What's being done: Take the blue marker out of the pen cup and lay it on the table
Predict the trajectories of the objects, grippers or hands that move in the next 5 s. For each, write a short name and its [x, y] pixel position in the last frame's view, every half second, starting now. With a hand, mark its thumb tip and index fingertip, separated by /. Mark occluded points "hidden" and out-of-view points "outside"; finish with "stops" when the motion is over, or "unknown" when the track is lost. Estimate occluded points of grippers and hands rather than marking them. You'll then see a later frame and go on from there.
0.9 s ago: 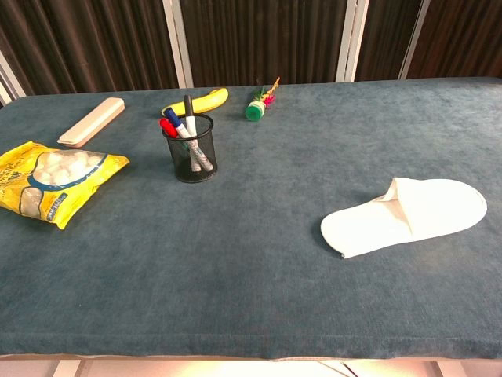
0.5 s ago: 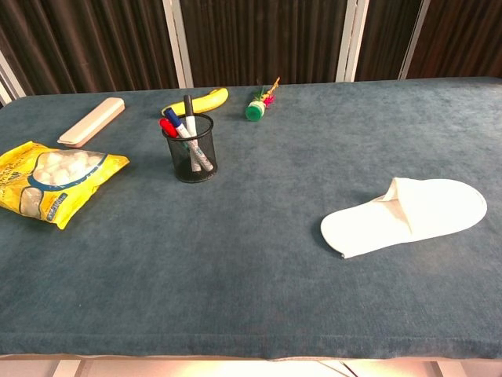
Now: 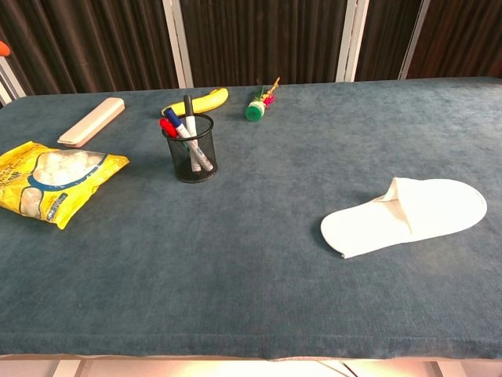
robot hand: [0, 98]/[9, 53] [82, 89]/[109, 46] [143, 90]/[165, 57] [173, 92]/[193, 63] [192, 104]/[209, 79] [195, 111]/[210, 89] [191, 115]/[203, 97] [183, 115]/[194, 98] [174, 119]/[183, 104] [168, 120]/[175, 110] [165, 121]/[171, 113]

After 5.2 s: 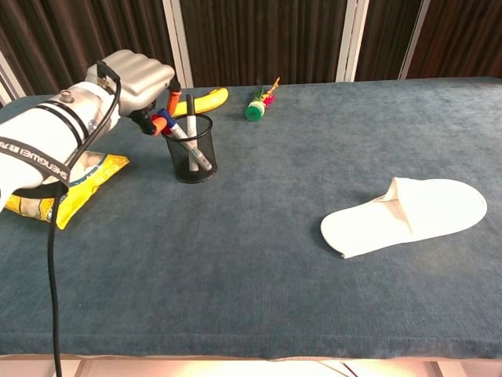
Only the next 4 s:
blue marker: [186, 141] [183, 120] [177, 100] [180, 122] [164, 186] [149, 214] [132, 222] stops
robot hand: [164, 121]/[170, 113] [164, 99]/[172, 90] [152, 77]/[160, 67] [140, 97]/[149, 87] [128, 171]/[135, 162] [112, 212]/[118, 202] [93, 220]/[106, 204] [66, 178]/[92, 146] outside

